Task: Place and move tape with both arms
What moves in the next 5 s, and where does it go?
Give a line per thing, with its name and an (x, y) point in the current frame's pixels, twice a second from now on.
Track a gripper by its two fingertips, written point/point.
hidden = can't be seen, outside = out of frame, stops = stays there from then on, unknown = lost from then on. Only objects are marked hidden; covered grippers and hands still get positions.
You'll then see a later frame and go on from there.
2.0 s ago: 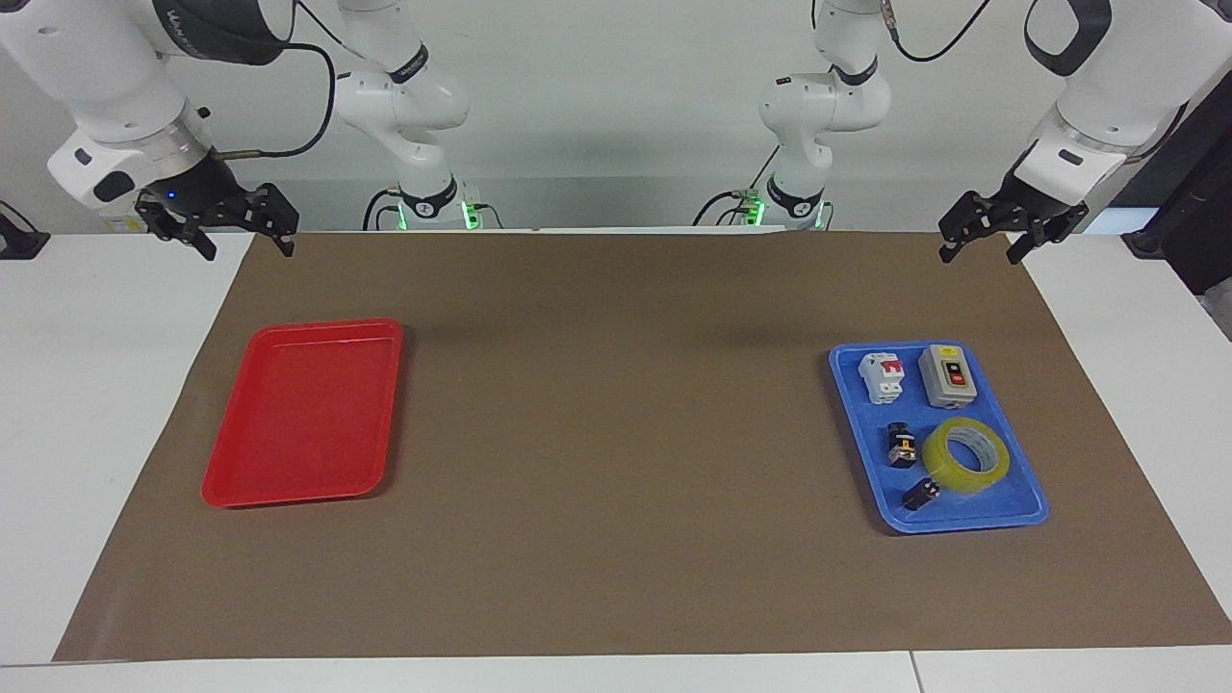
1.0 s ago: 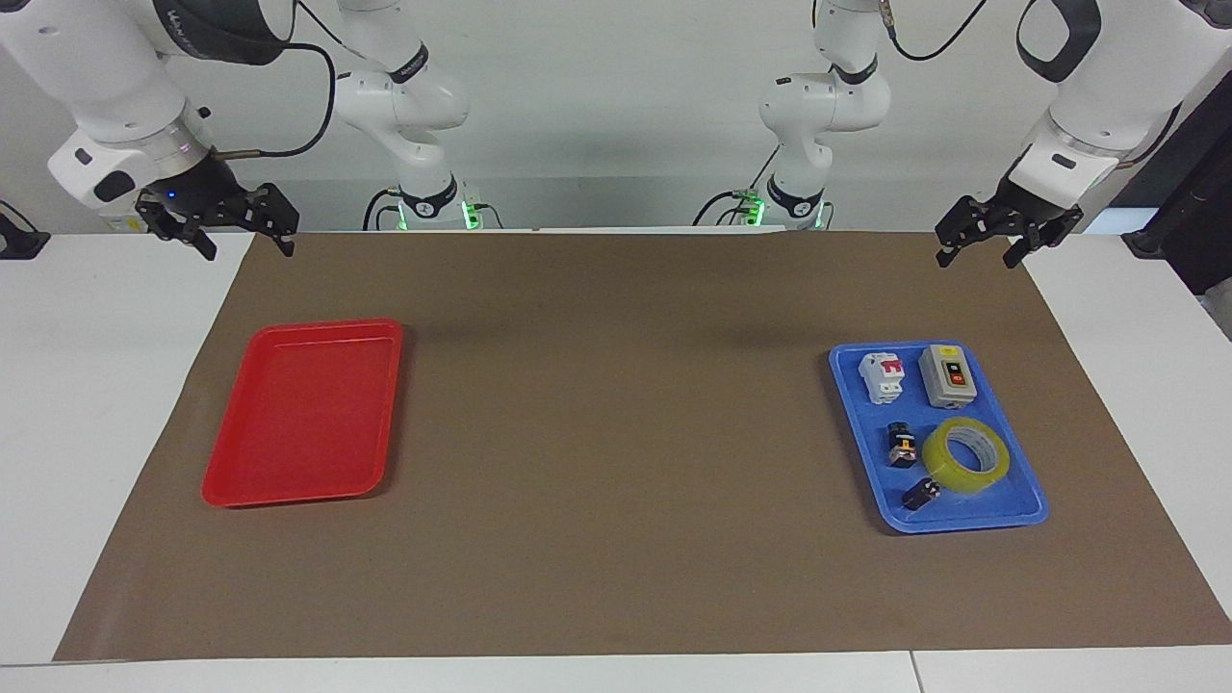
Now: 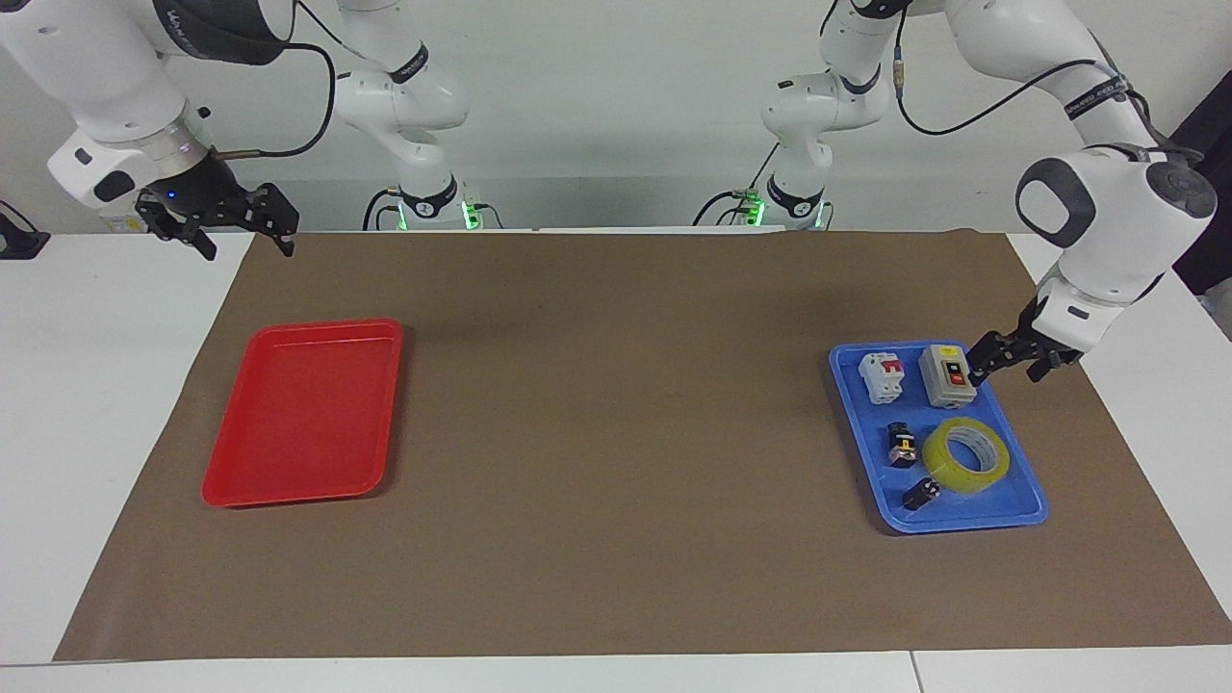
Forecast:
yellow tape roll: (966, 454) (966, 454) (966, 454) (967, 451) (968, 442) (934, 399) (797, 390) (688, 400) (635, 399) stops
robot's left gripper: (979, 381)/(1034, 376) (976, 424)/(1026, 418) (968, 447)/(1005, 434) (969, 448)/(993, 436) (979, 442)/(988, 437) (977, 384)/(987, 380) (811, 388)/(822, 385) (693, 396)/(704, 392) (651, 401)/(662, 398) (637, 396)/(677, 386) (743, 366)/(796, 352)

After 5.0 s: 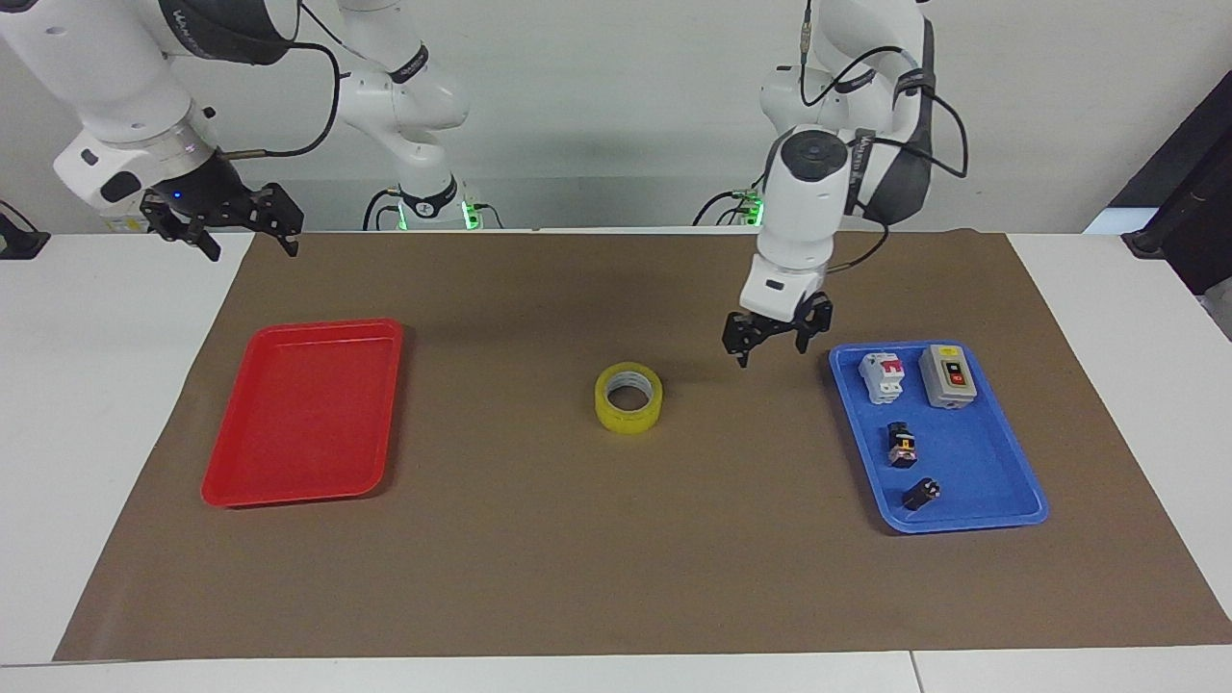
yellow tape roll: (628, 397) (628, 397) (628, 397) (628, 397) (628, 397) (626, 397) (603, 401) (428, 383) (316, 387) (328, 389) (312, 386)
robot's left gripper: (750, 365)/(804, 351) (886, 347)/(939, 335) (960, 290)/(1020, 285) (973, 265)/(1033, 262) (965, 266)/(1026, 264) stops
robot's right gripper: (219, 255)/(292, 251) (369, 295)/(438, 288) (512, 377)/(573, 373) (576, 396)/(631, 393) (577, 396)/(623, 393) (588, 396)/(607, 395) (580, 398)/(591, 398) (381, 384)/(395, 383) (270, 393)/(284, 391) (290, 396)/(303, 393) (274, 393)/(286, 390)

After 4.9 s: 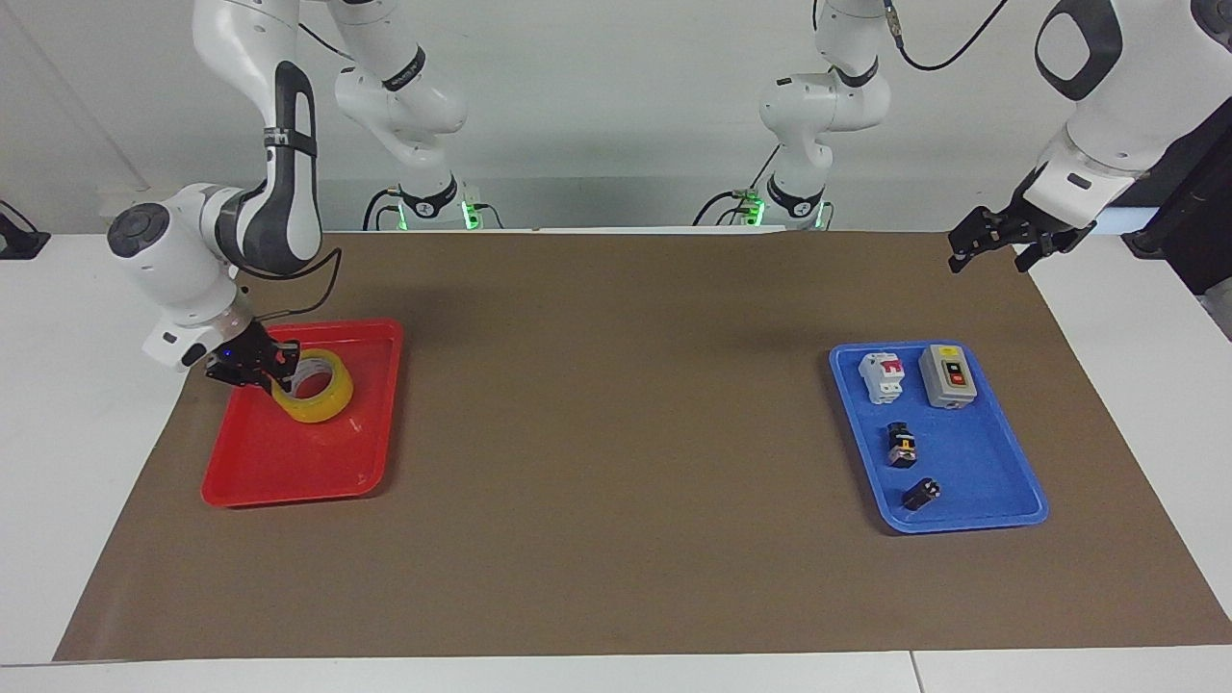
robot's right gripper: (274, 391)/(286, 388) (276, 396)/(288, 393) (234, 387)/(290, 373) (179, 287)/(250, 277) (204, 261)/(275, 252) (229, 260)/(299, 253) (219, 255)/(290, 251) (201, 251)/(271, 249) stops

